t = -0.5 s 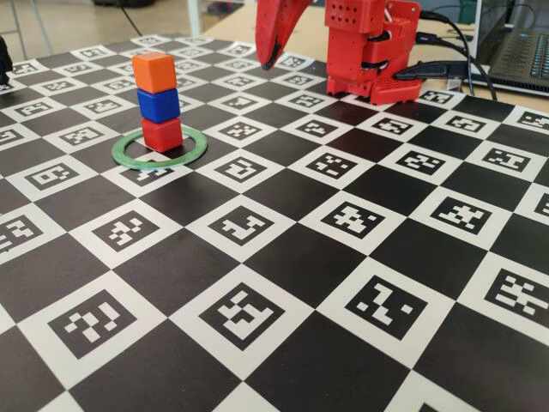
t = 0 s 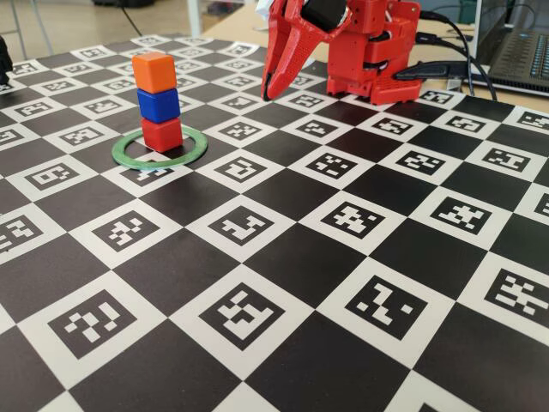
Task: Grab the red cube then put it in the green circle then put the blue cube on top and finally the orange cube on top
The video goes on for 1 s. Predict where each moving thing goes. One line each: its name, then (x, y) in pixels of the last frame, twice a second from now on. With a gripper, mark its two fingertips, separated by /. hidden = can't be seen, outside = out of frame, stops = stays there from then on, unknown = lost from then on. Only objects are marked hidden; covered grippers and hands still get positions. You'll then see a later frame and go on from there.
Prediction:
red robot gripper: (264, 100)/(269, 100) (281, 111)/(286, 111) (292, 115)/(299, 114)

